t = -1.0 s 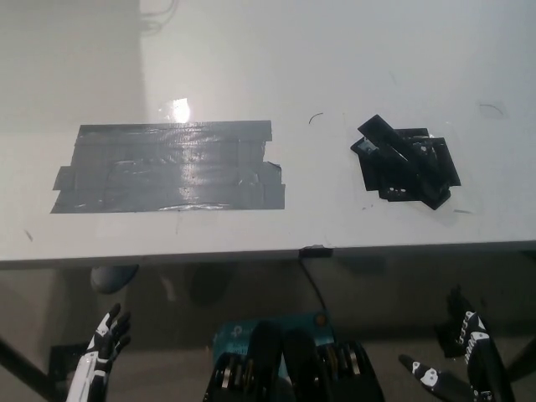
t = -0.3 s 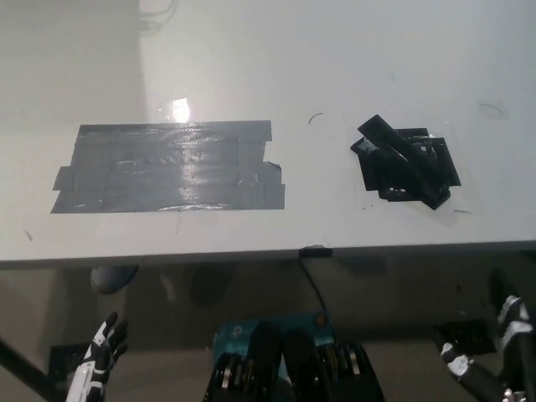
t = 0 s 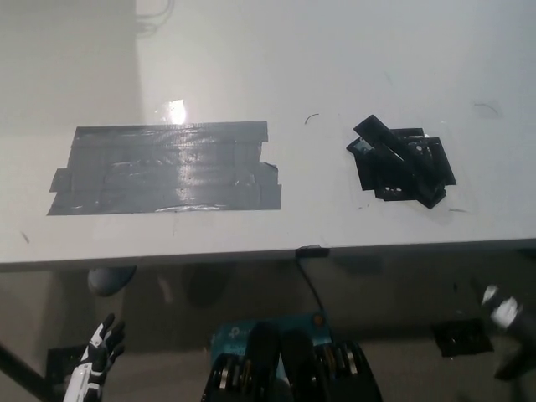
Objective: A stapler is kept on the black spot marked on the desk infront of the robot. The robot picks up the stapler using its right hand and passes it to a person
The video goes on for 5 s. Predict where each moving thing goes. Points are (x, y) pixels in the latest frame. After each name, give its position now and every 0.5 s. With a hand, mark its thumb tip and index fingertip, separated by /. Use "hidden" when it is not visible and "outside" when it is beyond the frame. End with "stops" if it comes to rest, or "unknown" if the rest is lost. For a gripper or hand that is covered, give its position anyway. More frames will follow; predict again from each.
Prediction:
black stapler: (403, 161) (403, 161) (403, 161) (403, 161) (403, 161) (403, 161) (403, 161) (405, 160) (411, 158) (411, 153) (402, 141)
left robot hand: (112, 315)/(123, 322) (112, 316)/(123, 323) (117, 315)/(127, 323) (122, 313)/(132, 322) (125, 314)/(134, 323) (128, 311)/(136, 319) (130, 303)/(138, 311) (130, 298)/(139, 305) stops
right robot hand: (473, 282)/(534, 226) (472, 164)/(534, 88) (415, 142)/(442, 59) (371, 170)/(400, 95) (374, 186)/(398, 114) (374, 182)/(392, 108) (367, 175)/(382, 112) (378, 159)/(395, 119) (389, 140)/(411, 118) (395, 117)/(414, 109) (390, 104)/(407, 103)

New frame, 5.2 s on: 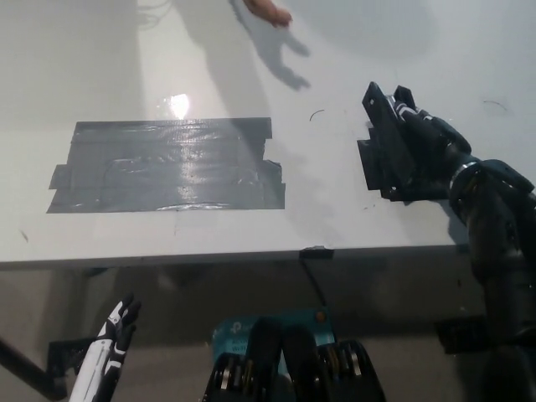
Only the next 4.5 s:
black stapler: (399, 137) (353, 77) (306, 8) (293, 4) (284, 2) (275, 3) hidden hidden hidden hidden
left robot hand: (131, 296)/(140, 303) (134, 296)/(142, 304) (139, 298)/(147, 306) (144, 298)/(152, 306) (148, 296)/(155, 305) (152, 296)/(159, 305) (153, 298)/(159, 308) (153, 297)/(160, 306) (151, 299)/(157, 307) (146, 305)/(153, 314)
right robot hand: (388, 99)/(405, 101) (349, 53)/(365, 57) (301, 0)/(322, 0) (287, 0)/(309, 0) (279, 1)/(301, 0) (304, 3)/(323, 0) (378, 0)/(399, 0) (409, 48)/(435, 24) (411, 252)/(445, 181) (400, 365)/(435, 295)
human hand: (289, 17)/(286, 25) (279, 34)/(292, 75) (267, 0)/(285, 62) (272, 0)/(280, 27) outside outside outside outside outside outside

